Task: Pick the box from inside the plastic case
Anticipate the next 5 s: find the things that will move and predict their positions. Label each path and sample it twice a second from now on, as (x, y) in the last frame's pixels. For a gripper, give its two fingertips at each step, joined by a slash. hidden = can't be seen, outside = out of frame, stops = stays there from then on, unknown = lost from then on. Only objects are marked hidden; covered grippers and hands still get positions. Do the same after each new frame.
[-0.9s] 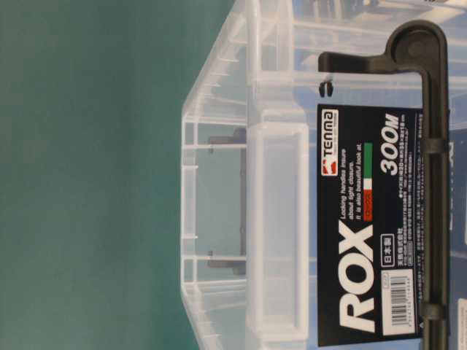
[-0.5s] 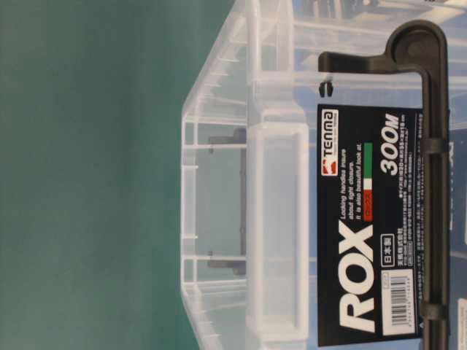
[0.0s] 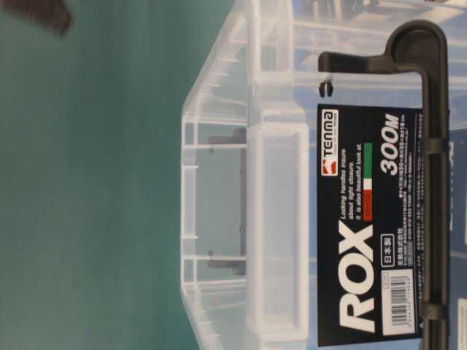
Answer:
black robot gripper: (70, 28)/(72, 20) (123, 134)/(126, 129) (200, 153)/(199, 150) (273, 167)/(264, 167) (306, 206)/(282, 197) (330, 216)/(297, 203) (366, 202)/(327, 190) (407, 200)/(365, 189) (449, 198)/(402, 187) (438, 207)/(396, 189) (436, 188)/(403, 178)

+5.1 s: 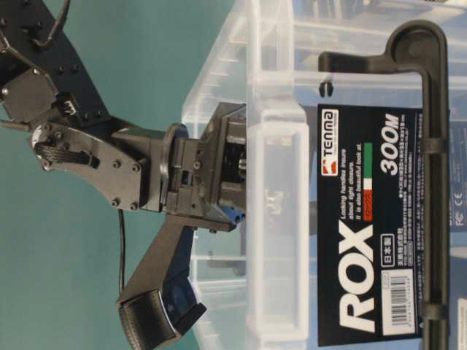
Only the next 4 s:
small black box with white label: (433, 181) (410, 193) (235, 197) (70, 91) (191, 14) (289, 8) (304, 9) stops
black robot gripper: (436, 182)/(406, 175) (410, 199)/(387, 187) (234, 199)/(225, 186) (69, 86)/(70, 84) (195, 17)/(193, 10) (294, 10)/(289, 0) outside outside outside

